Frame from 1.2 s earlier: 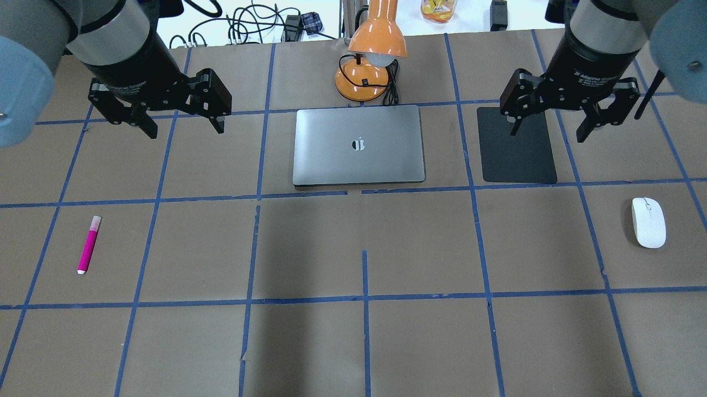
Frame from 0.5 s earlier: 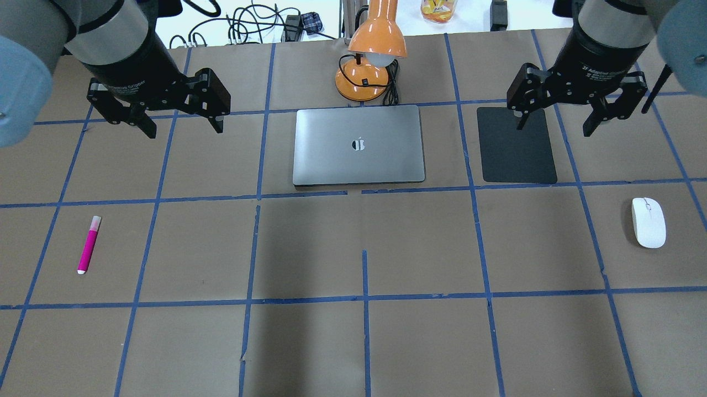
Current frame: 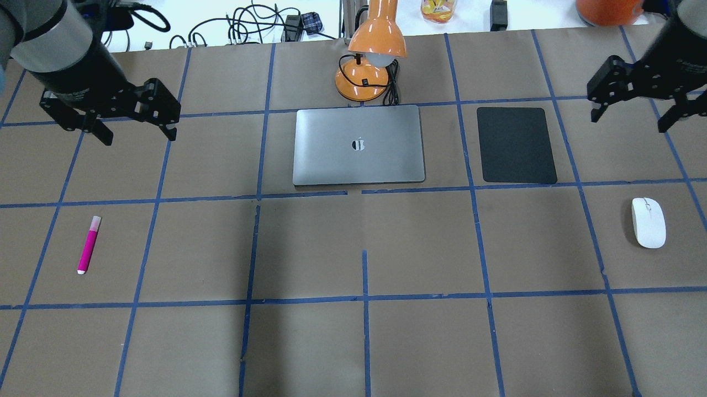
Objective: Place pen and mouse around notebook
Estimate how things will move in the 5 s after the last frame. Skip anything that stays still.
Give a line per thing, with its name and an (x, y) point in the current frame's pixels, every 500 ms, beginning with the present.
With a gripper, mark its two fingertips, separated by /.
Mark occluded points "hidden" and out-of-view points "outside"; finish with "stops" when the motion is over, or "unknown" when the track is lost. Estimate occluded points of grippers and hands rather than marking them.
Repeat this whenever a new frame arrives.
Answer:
pink pen: (88, 245) (88, 245) (88, 245) (88, 245) (88, 245) (92, 245) (117, 241) (192, 223) (292, 218) (348, 228) (361, 236)
white computer mouse: (648, 222) (648, 222) (648, 222) (648, 222) (648, 222) (648, 222) (648, 222) (648, 222) (651, 224) (654, 223) (640, 199)
robot's left gripper: (117, 141)/(176, 137) (74, 183)/(120, 183) (78, 225)/(115, 227) (81, 239)/(116, 240) (80, 242)/(111, 241) (94, 244)/(101, 243) (113, 243)/(120, 241) (190, 223)/(197, 220) (284, 217)/(289, 211) (344, 231)/(346, 224) (359, 236)/(361, 229)
robot's right gripper: (594, 119)/(656, 128) (668, 131)/outside (674, 158)/outside (654, 178)/(702, 187) (637, 194)/(682, 204) (629, 208)/(673, 216) (627, 214)/(670, 222) (627, 216)/(668, 224) (629, 219)/(666, 225) (637, 221)/(666, 225) (625, 199)/(654, 201)

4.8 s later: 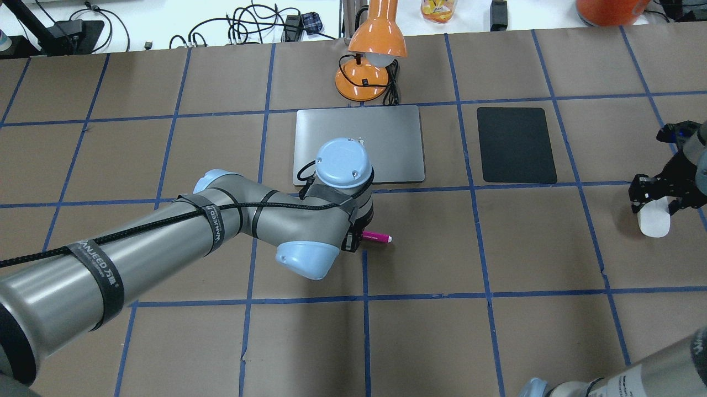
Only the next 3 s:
white computer mouse: (653, 213) (613, 171) (563, 134) (522, 127) (514, 132) stops
robot's left gripper: (358, 237)/(359, 231) (352, 228)/(359, 205) (311, 200)/(345, 169) (208, 163)/(263, 149) (176, 139)/(232, 134) stops
robot's right gripper: (635, 210)/(664, 214) (594, 169)/(623, 169) (543, 131)/(569, 131) (503, 126)/(527, 127) (499, 130)/(527, 131) (500, 128)/(539, 130) (517, 117)/(565, 119)

